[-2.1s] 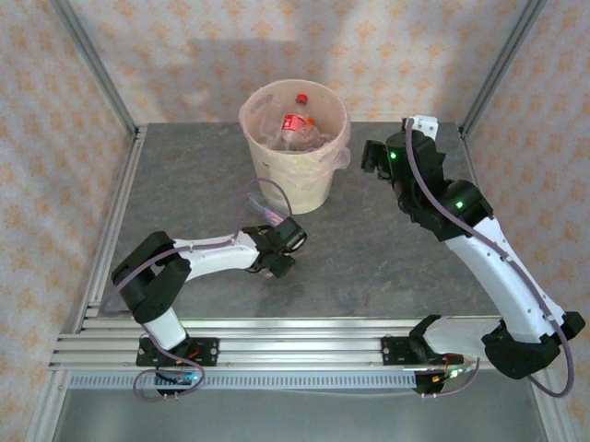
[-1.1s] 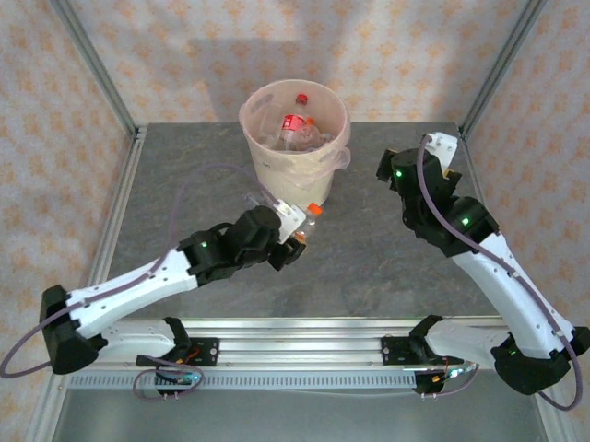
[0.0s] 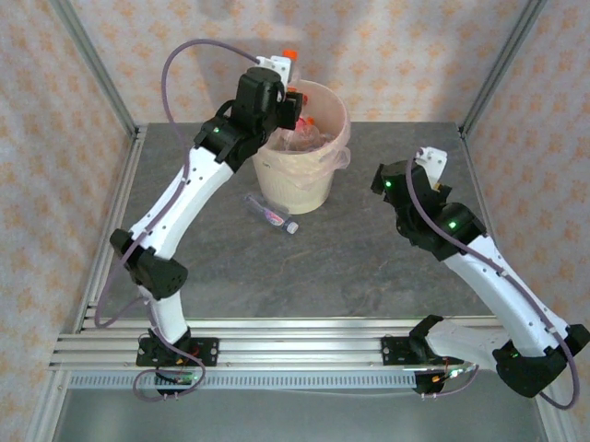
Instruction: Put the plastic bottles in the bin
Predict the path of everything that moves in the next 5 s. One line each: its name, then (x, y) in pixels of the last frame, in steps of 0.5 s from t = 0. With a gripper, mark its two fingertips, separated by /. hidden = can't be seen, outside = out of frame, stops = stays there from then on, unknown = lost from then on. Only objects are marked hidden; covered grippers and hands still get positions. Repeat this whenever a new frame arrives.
clear bottle with orange cap: (289, 85) (290, 88) (300, 104) (315, 123) (318, 127) stops
clear bottle with white cap: (270, 214) (270, 214) (270, 214) (270, 214) (270, 214) (270, 214) (270, 214) (270, 214) (269, 214) (259, 217) (243, 175)
robot's left gripper: (276, 92)/(293, 95) (276, 85)/(291, 88) (277, 97)/(300, 104) (276, 99)/(306, 110) (214, 103)/(256, 101) (210, 203)/(241, 186) (238, 223)/(263, 205) (247, 223)/(270, 206) (249, 220)/(269, 204) (249, 217)/(259, 208) (225, 186)/(237, 177)
robot's right gripper: (390, 170)/(430, 184) (385, 175)/(424, 189) (383, 177)/(422, 191) (382, 178)/(420, 191) (379, 179)/(417, 191) stops

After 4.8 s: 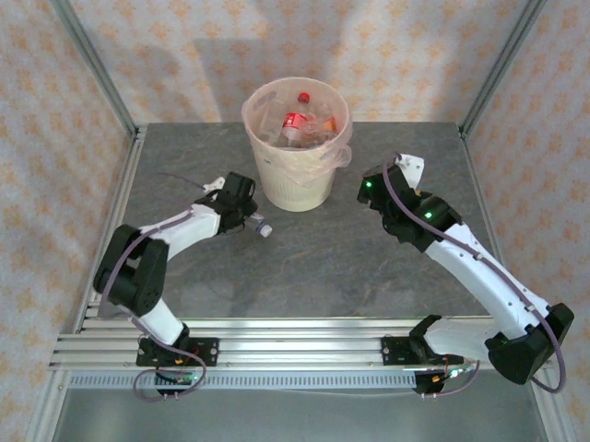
clear bottle with white cap: (246, 215) (240, 130) (261, 87) (283, 94) (293, 104) (299, 111) stops
robot's left gripper: (236, 213)/(247, 204) (223, 130)/(237, 122) (252, 65)/(269, 68) (275, 74)/(289, 83) (287, 78)/(311, 104) (283, 73)/(309, 101) (199, 71)/(247, 87) (164, 185)/(204, 180) (148, 222)/(183, 211) (155, 221)/(188, 210) (169, 212)/(201, 205)
robot's right gripper: (374, 183)/(412, 194) (377, 183)/(416, 195) (377, 183)/(415, 195) (383, 180)/(421, 194) (386, 180)/(424, 193) (387, 179)/(425, 193) (403, 188)/(442, 202) (410, 207)/(448, 219) (420, 214)/(453, 229) (417, 205)/(449, 219) (408, 204)/(440, 215)

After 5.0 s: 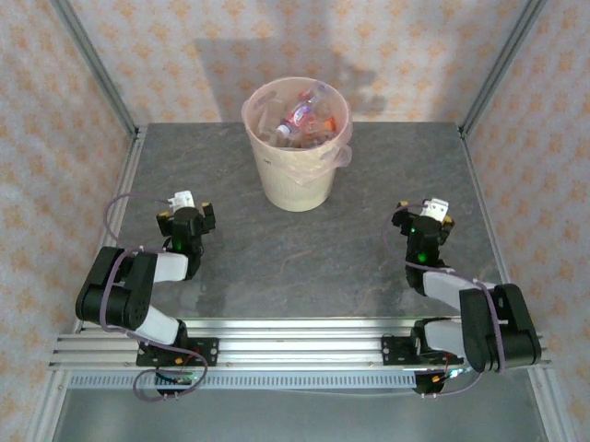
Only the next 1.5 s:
robot's right gripper: (408, 204)/(440, 215) (410, 206)/(440, 217) (401, 198)/(431, 206) (400, 199)/(431, 207)

